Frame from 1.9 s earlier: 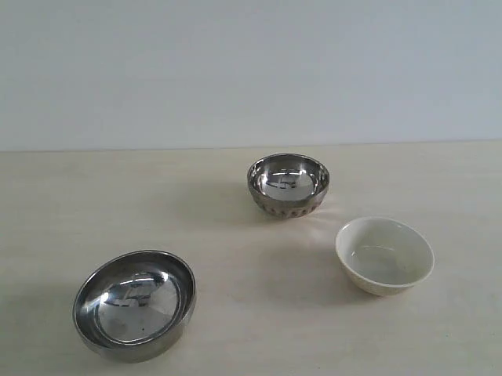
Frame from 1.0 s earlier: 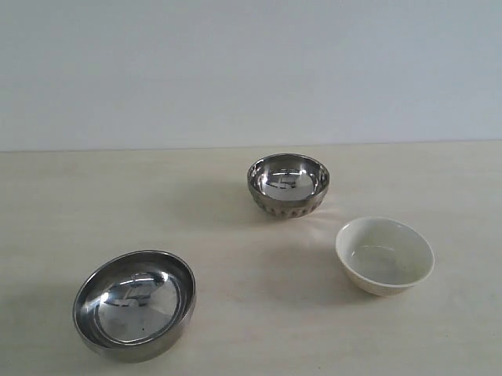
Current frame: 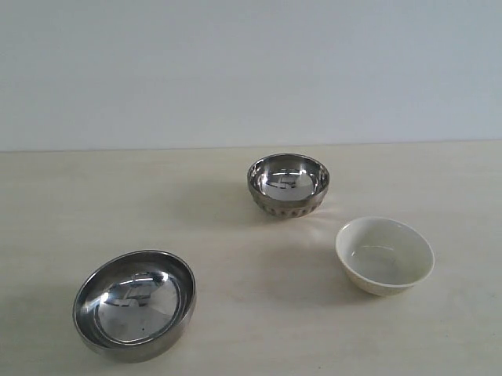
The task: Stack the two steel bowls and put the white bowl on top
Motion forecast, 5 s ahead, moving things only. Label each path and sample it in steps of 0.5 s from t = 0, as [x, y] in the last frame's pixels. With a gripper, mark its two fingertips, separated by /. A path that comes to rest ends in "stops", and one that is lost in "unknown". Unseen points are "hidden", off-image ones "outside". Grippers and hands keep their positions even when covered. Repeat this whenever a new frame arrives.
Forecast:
smooth steel bowl: [135, 305] [135, 305] [135, 305] [135, 305] [135, 305] [132, 306] [146, 289] [216, 224] [216, 259] [205, 269] [204, 272]
robot's left gripper: outside outside outside [35, 224]/[40, 222] [42, 300]/[83, 289] [61, 318]/[101, 308] [112, 293]/[115, 292] [190, 228]/[193, 227] [183, 261]/[187, 260] [172, 269]/[176, 268] [168, 278]/[172, 278]

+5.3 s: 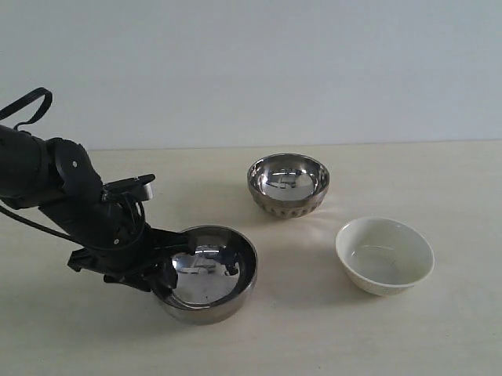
dimpled steel bowl: [288, 186] [288, 186] [288, 186] [288, 186] [288, 186] [288, 186] [289, 187] [291, 192] [294, 193] [288, 174] [276, 146]
robot's left gripper: [159, 284]/[177, 282] [145, 261]/[186, 256] [159, 147]/[198, 145] [186, 134]/[221, 135] [223, 159]/[254, 162] [236, 180]/[266, 184] [240, 185]/[270, 188] [253, 188]/[270, 188] [267, 186]/[270, 186] [262, 154]/[265, 154] [241, 135]/[244, 135]

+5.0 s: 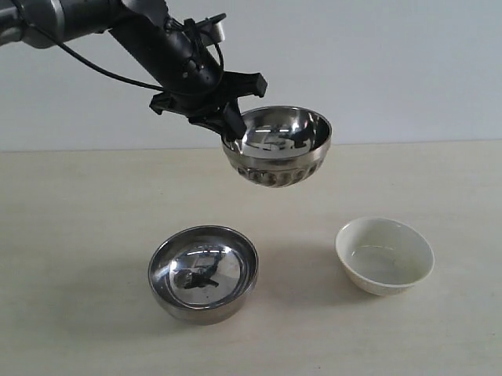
smooth steel bowl: [203, 274] [203, 274] [203, 274] [203, 275] [203, 275] [202, 276] [202, 277] [202, 277] [187, 280] [196, 282] [199, 281]
dimpled steel bowl: [276, 146] [239, 185] [207, 222] [199, 239] [200, 250] [202, 261] [202, 266] [202, 266] [186, 269] [194, 271] [195, 259]
robot's left gripper: [241, 135]/[244, 135] [198, 159]/[201, 159] [164, 217]/[168, 217] [164, 236]/[168, 236] [165, 239]/[169, 239] [164, 243]/[168, 243] [151, 247]/[181, 248] [137, 238]/[167, 241] [142, 240]/[145, 241] [154, 261]/[157, 261] [151, 235]/[154, 235]

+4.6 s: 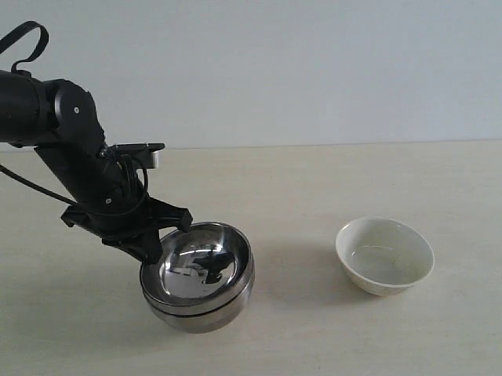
dimpled steel bowl: [196, 272] [195, 255] [196, 255] [197, 270] stops
robot's left gripper: [155, 260]/[158, 261] [150, 236]/[153, 236] [152, 236]/[155, 237] [145, 253]/[169, 255] [144, 235]/[173, 237] [192, 186]/[220, 181] [249, 186]/[279, 185] [285, 191]/[316, 193] [305, 202]/[336, 203] [307, 216]/[336, 220] [329, 231]/[358, 236]

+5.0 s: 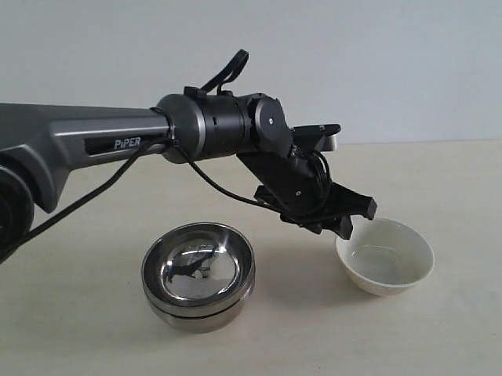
white ceramic bowl: [384, 256] [384, 256] [379, 268] [389, 216] [341, 188] [217, 223] [199, 252] [203, 264] [202, 266] [198, 270] [194, 270]
robot's left gripper: [329, 231]/[358, 236] [333, 254]/[362, 258] [349, 255]/[352, 256] [357, 208]/[360, 209] [316, 164]/[319, 164] [171, 202]/[173, 202] [172, 239]/[175, 239] [179, 249]/[181, 249] [176, 252]/[179, 252] [172, 254]/[183, 255] [167, 242]/[194, 243]

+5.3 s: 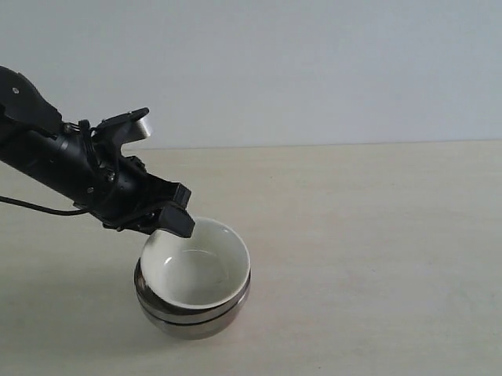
white ceramic bowl: [195, 265] [192, 274] stops
robot's left gripper: [168, 231]/[195, 231] [147, 241]/[176, 244] [142, 239]/[155, 241] [157, 214]/[160, 214] [208, 268]/[210, 269] [165, 212]/[167, 213] outside outside stops

